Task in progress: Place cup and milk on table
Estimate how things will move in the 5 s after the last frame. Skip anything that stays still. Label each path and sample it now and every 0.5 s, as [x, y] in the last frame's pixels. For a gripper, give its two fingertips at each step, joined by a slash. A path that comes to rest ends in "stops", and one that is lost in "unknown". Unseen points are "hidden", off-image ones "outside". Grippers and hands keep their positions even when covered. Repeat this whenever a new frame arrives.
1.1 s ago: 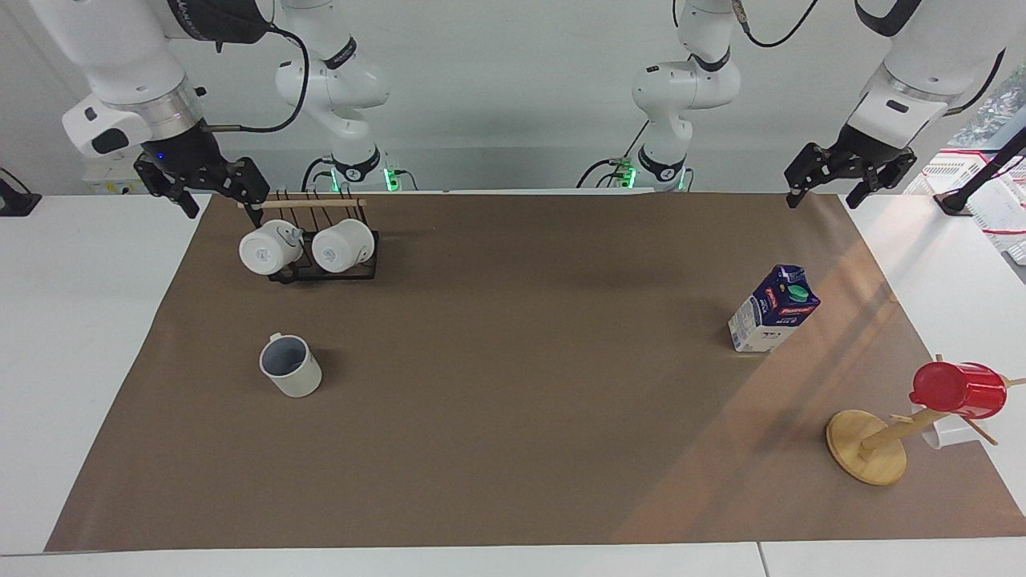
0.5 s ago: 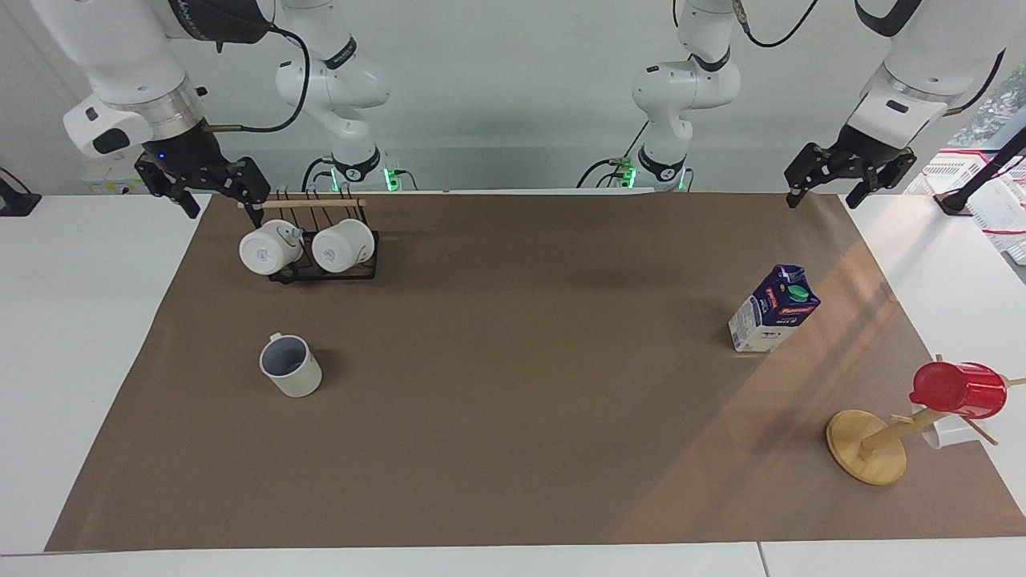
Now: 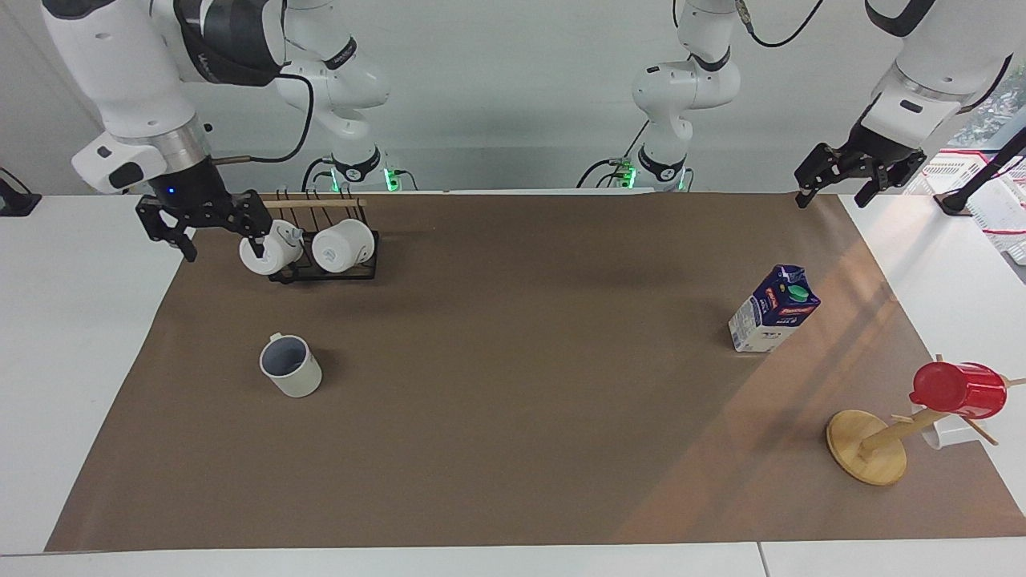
white mug with dark interior: [290, 365] [290, 365] [290, 365] [291, 366] [297, 370] [403, 357] [452, 346] [467, 342] stops
blue and white milk carton: [774, 311] [774, 311] [774, 311] [774, 311] [774, 311] [775, 311] [786, 295] [801, 272] [806, 262] [749, 284] [649, 303]
robot's left gripper: [803, 204]/[859, 203] [813, 208]/[867, 205] [798, 247]/[851, 245] [773, 290]/[821, 287] [768, 298]/[814, 294] [777, 300]/[809, 297] [803, 273]/[824, 271] [814, 250]/[836, 249] [822, 234]/[845, 233] [766, 255]/[789, 253] [650, 278]/[672, 276]
robot's right gripper: [195, 257]/[258, 253] [205, 341]/[265, 324] [239, 381]/[290, 362] [256, 383]/[283, 372] [273, 380]/[275, 379] [379, 361]/[382, 360] [447, 346]/[449, 346] [447, 346]/[449, 345] [440, 345]/[458, 343] [379, 329]/[431, 329] [290, 277]/[345, 283]

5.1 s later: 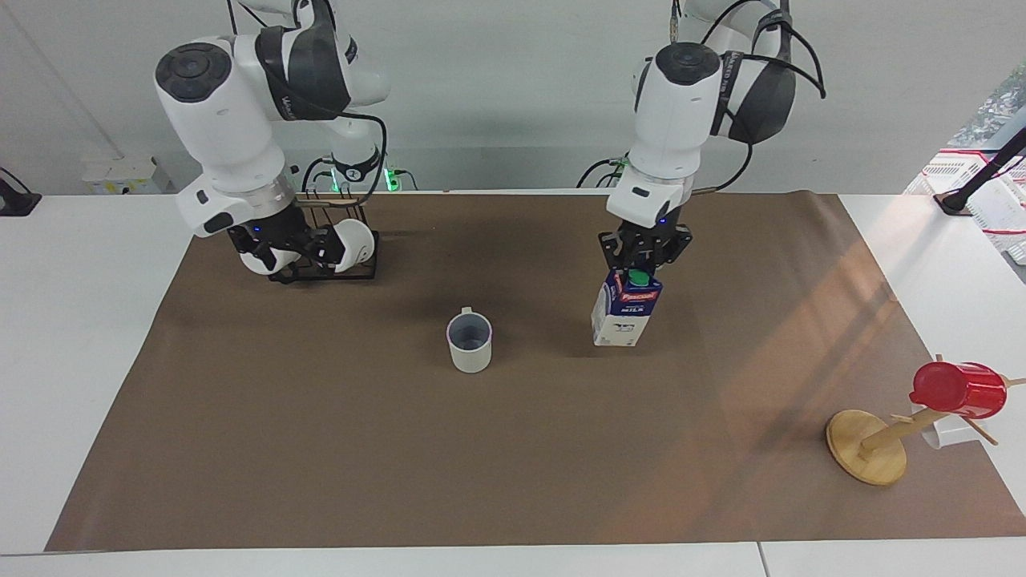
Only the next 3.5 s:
blue and white milk carton: [627, 306] [563, 318] [538, 332] stops
robot's left gripper: [628, 283]/[650, 280] [554, 301]/[575, 297] [530, 317]/[551, 314] [519, 321]/[555, 316] [551, 296]/[604, 288] [654, 262]/[708, 254] [725, 245]/[779, 237] [773, 222]/[827, 217]
robot's right gripper: [276, 267]/[331, 273] [217, 226]/[271, 232] [195, 213]/[255, 217] stops

